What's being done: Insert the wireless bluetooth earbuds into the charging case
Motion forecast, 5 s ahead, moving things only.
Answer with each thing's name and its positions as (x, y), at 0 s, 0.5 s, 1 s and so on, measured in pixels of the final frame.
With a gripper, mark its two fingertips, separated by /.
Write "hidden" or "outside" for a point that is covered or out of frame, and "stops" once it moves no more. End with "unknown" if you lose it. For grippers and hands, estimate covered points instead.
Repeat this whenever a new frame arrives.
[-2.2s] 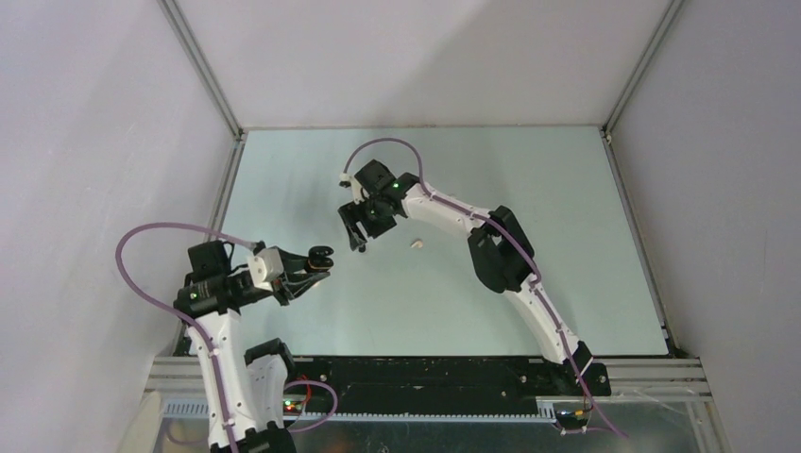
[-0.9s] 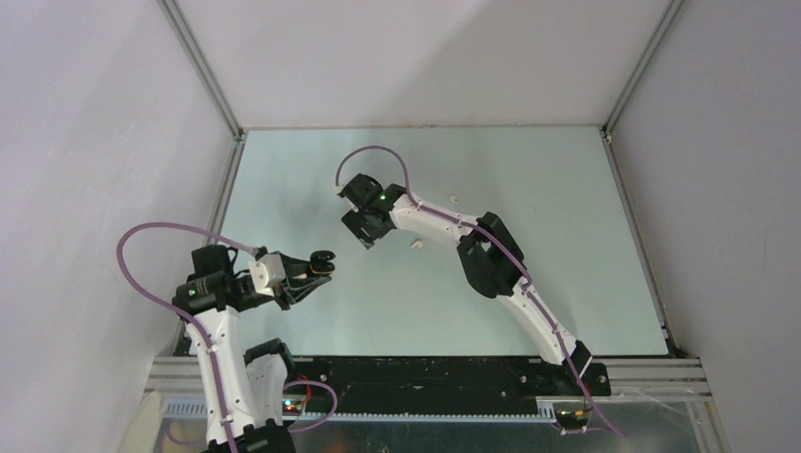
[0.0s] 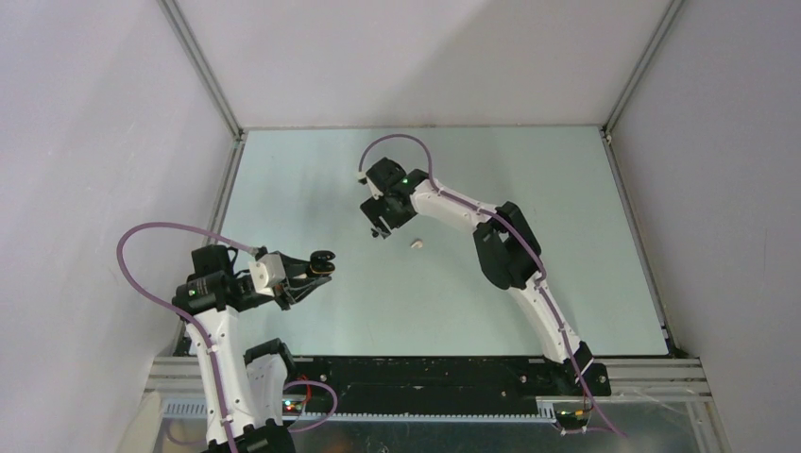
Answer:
robot's right gripper: (385, 235)/(405, 220) (373, 233)/(397, 220) (371, 236)/(394, 221) (377, 232)/(399, 217) (383, 231)/(405, 215) (390, 228)/(411, 212) (383, 221)/(397, 203) (377, 223)/(389, 209) (375, 230)/(386, 221) (376, 233)/(386, 226) (375, 226)/(387, 218)

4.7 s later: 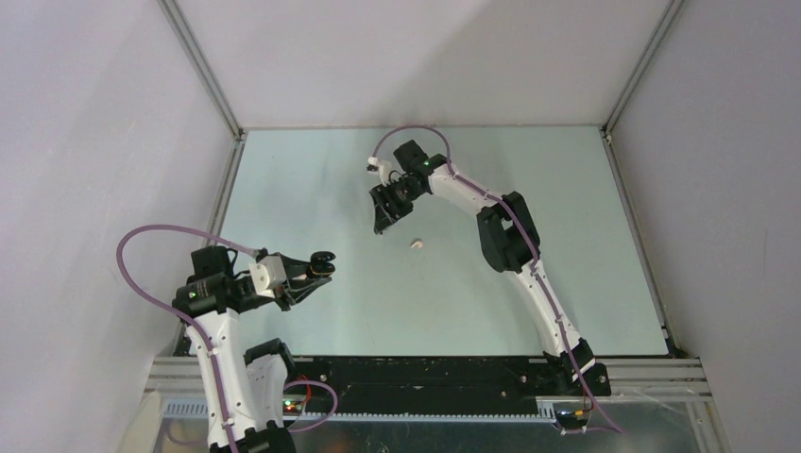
black charging case: (322, 263) (322, 263) (322, 263) (322, 264) (322, 264) (322, 264) (322, 259) (322, 251) (330, 237) (350, 220) (365, 238)
black earbud: (382, 229) (382, 229) (381, 230) (378, 234) (377, 234) (379, 234) (389, 226) (409, 202) (419, 188) (410, 197) (421, 221)
robot's left gripper: (327, 265)/(330, 275) (327, 265)/(330, 275) (327, 265)/(330, 275) (327, 266)/(331, 275) (327, 266)/(331, 275) (327, 266)/(330, 275) (324, 258)/(327, 267) (324, 258)/(327, 268) (319, 222)/(325, 230) (359, 223)/(362, 231) (372, 241)/(373, 250)
robot's right gripper: (376, 232)/(386, 225) (374, 225)/(386, 216) (375, 230)/(385, 223) (378, 235)/(383, 232) (379, 233)/(383, 231) (380, 232)/(382, 231) (389, 213)/(391, 212) (411, 183)/(413, 181) (433, 181)/(435, 178) (409, 195)/(411, 191) (430, 217)/(432, 214)

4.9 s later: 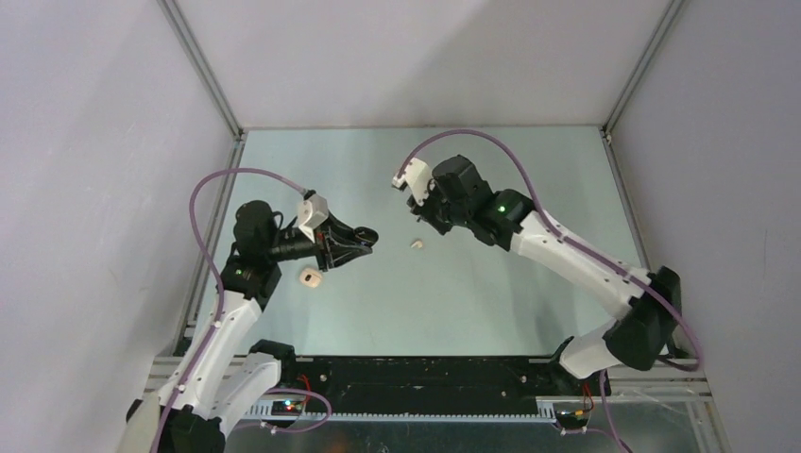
black charging case: (364, 237) (374, 246) (383, 255) stops
black earbud: (418, 219) (450, 241) (457, 240) (457, 241) (457, 241) hidden hidden (457, 241) stops
robot's left gripper: (371, 240)/(372, 248) (380, 250)/(380, 259) (388, 259)/(388, 268) (389, 263)/(389, 271) stops
robot's right gripper: (424, 215)/(426, 212) (454, 237)/(456, 236) (457, 240)/(464, 238) (453, 217)/(467, 209) (407, 238)/(419, 202) (392, 267)/(401, 228) (389, 265)/(400, 227) (402, 245)/(418, 207) (428, 213)/(449, 189) (452, 225)/(471, 224) (464, 235)/(479, 238)

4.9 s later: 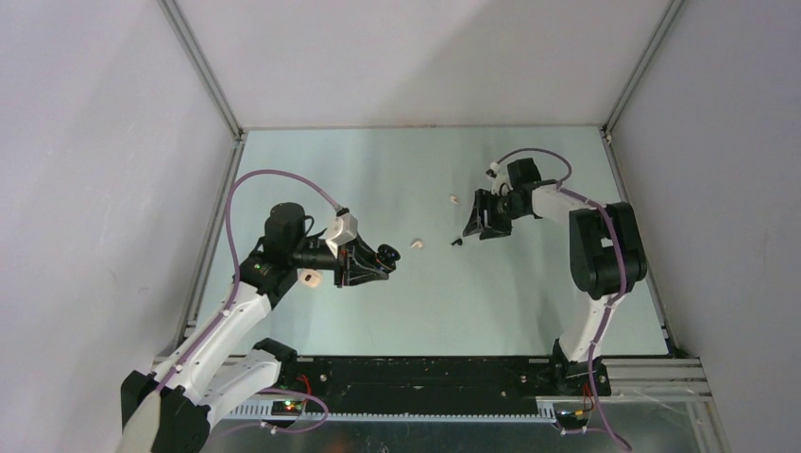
black charging case: (388, 257) (388, 257) (388, 257) (388, 256) (388, 254) (388, 252) (388, 249) (388, 246) (386, 242) (383, 237) (382, 233)
black earbud: (457, 241) (457, 241) (457, 241) (455, 238) (455, 228) (455, 218) (438, 213) (415, 213) (402, 218) (393, 225) (387, 224)
robot's left gripper: (389, 267)/(389, 275) (389, 267)/(389, 275) (389, 267)/(389, 276) (389, 267)/(389, 276) (389, 267)/(389, 276) (389, 264)/(390, 273) (390, 256)/(391, 265) (391, 255)/(392, 264) (388, 251)/(389, 259) (387, 247)/(388, 255) (386, 242)/(388, 250)
robot's right gripper: (464, 234)/(479, 237) (456, 239)/(469, 242) (451, 241)/(463, 242) (452, 239)/(462, 240) (457, 240)/(460, 240) (458, 226)/(461, 226) (448, 184)/(451, 182) (421, 201)/(424, 197) (398, 227)/(400, 224) (393, 226)/(396, 223) (387, 225)/(390, 222)

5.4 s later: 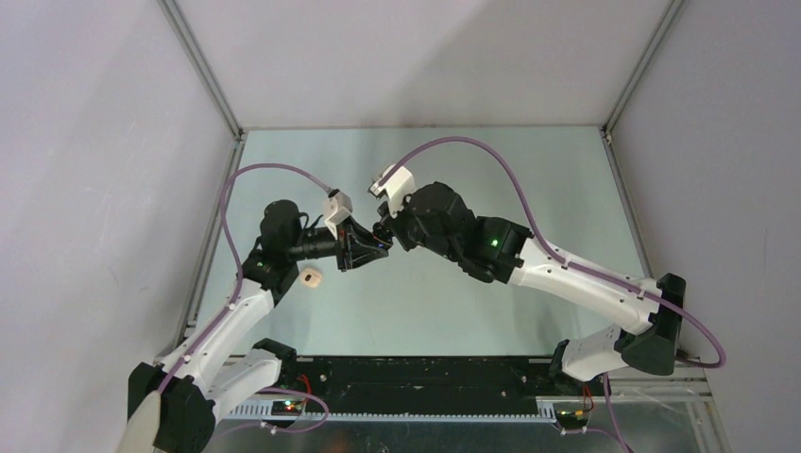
black charging case: (382, 234) (380, 231) (380, 231) (380, 231) (379, 231) (379, 231) (378, 229) (377, 229) (374, 228) (365, 227) (364, 229)
black earbud: hidden hidden hidden hidden hidden hidden hidden (412, 279) (389, 278) stops
robot's left gripper: (386, 244)/(388, 251) (385, 242)/(387, 249) (385, 241)/(387, 248) (384, 240)/(386, 247) (384, 241)/(386, 248) (384, 242)/(387, 249) (383, 239)/(385, 246) (383, 238)/(385, 245) (378, 237)/(381, 244) (369, 235)/(372, 242) (369, 239)/(372, 247)
robot's right gripper: (385, 220)/(388, 217) (382, 224)/(384, 221) (381, 225)/(384, 222) (383, 225)/(386, 222) (385, 219)/(388, 216) (382, 219)/(384, 216) (381, 220)/(383, 218) (379, 223)/(380, 222) (427, 199)/(437, 190) (402, 270)/(413, 258) (405, 286)/(404, 268)

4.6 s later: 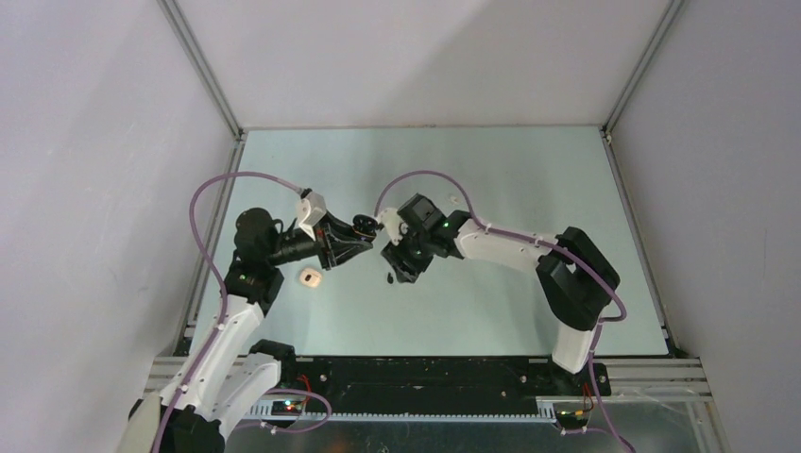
black earbud: (389, 278) (389, 278) (389, 278) (389, 278) hidden hidden hidden (513, 228) stops
robot's right gripper: (399, 279)/(409, 265) (403, 287)/(401, 268) (399, 289)/(391, 269) (389, 277)/(384, 261) (384, 270)/(383, 266) (394, 247)/(396, 243) (439, 206)/(443, 205) (502, 221)/(506, 221) (508, 224)/(518, 225) (505, 227)/(518, 228) (499, 231)/(510, 232)

